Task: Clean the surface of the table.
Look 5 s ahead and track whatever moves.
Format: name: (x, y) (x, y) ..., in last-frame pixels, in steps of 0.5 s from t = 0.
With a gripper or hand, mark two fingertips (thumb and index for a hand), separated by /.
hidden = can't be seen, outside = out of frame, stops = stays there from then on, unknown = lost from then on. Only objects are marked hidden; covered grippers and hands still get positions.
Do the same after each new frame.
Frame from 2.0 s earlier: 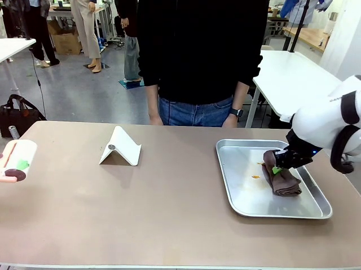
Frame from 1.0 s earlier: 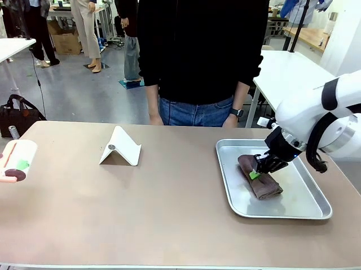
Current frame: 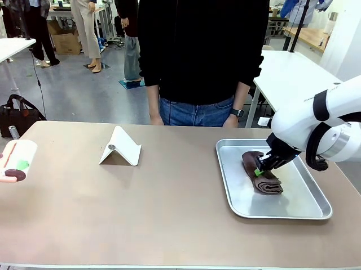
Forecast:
brown folded cloth: (261, 173) (274, 168) (285, 159) (296, 149) (312, 142) (318, 140) (306, 143) (295, 146) (290, 148) (285, 151) (270, 162)
robot's right gripper: (258, 174)/(256, 174) (274, 167)/(272, 167) (288, 161)/(286, 161) (297, 148)/(295, 147) (326, 138)/(325, 136) (322, 133)/(321, 132) (299, 142)/(297, 142) (298, 144)/(296, 143) (302, 143)/(300, 143) (284, 150)/(282, 150) (263, 163)/(261, 164)

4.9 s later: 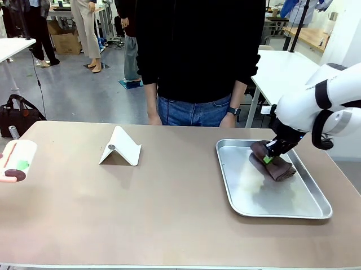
brown folded cloth: (272, 161) (259, 168) (261, 165) (270, 161) (274, 150) (292, 141) (339, 137) (358, 140) (359, 142) stops
human hand on the left: (162, 130)/(157, 139) (162, 130)/(158, 139) (163, 130)/(159, 139) (163, 130)/(159, 139) (163, 131)/(158, 139) (162, 131)/(158, 140) (162, 131)/(157, 140) (163, 131)/(158, 140) (165, 130)/(160, 139) (168, 130)/(163, 138) (170, 129)/(166, 137)
robot's right gripper: (267, 162)/(265, 162) (255, 170)/(253, 170) (262, 167)/(260, 167) (276, 163)/(274, 163) (278, 151)/(276, 151) (296, 137)/(295, 136) (354, 135)/(356, 132) outside outside stops

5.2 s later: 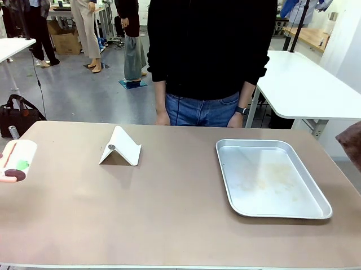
brown folded cloth: (359, 145) (355, 144) (326, 140) (251, 136) (220, 150) (207, 157) (194, 163) (186, 169) stops
pink lint roller with black handle: (8, 159) (11, 154) (31, 134) (80, 123) (105, 119) (112, 127) (118, 135) (120, 138) (118, 136) (119, 137) (120, 139)
human hand on the left: (170, 128)/(166, 137) (162, 129)/(158, 138) (156, 130)/(152, 138) (156, 130)/(151, 138) (156, 130)/(152, 138) stops
human hand on the right: (226, 130)/(230, 138) (218, 130)/(222, 138) (212, 129)/(216, 138) (212, 130)/(216, 138) (214, 130)/(218, 139) (215, 131)/(219, 139) stops
robot's left gripper: outside outside outside (67, 111)/(66, 118) (88, 110)/(86, 116) (96, 113)/(94, 119) (106, 125)/(103, 129) (109, 130)/(106, 134) (108, 122)/(105, 126) (109, 128)/(105, 131) (112, 129)/(108, 132)
robot's right gripper: outside outside (333, 131)/(334, 128) (246, 129)/(245, 126) (221, 142)/(219, 140) (214, 144)/(212, 142) (195, 156)/(193, 154) (184, 164)/(183, 162) (186, 162)/(184, 160) stops

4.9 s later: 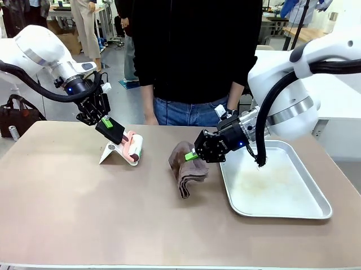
brown folded cloth: (188, 167) (189, 167) (190, 168) (190, 168) (189, 170) (183, 178) (180, 182) stops
robot's left gripper: (111, 128)/(107, 132) (113, 130)/(109, 133) (113, 130)/(109, 133) (113, 130)/(109, 133) (113, 130)/(109, 133) (116, 125)/(104, 136) (114, 129)/(102, 139) (110, 119)/(93, 133) (97, 104)/(82, 121) (64, 105)/(52, 125) (28, 121)/(23, 145)
robot's right gripper: (188, 161)/(186, 159) (189, 161)/(187, 160) (190, 162)/(188, 160) (190, 162)/(188, 159) (191, 163)/(188, 159) (199, 167)/(186, 152) (200, 167)/(188, 153) (205, 169)/(191, 151) (219, 165)/(205, 146) (248, 166)/(233, 147) (280, 156)/(265, 133)

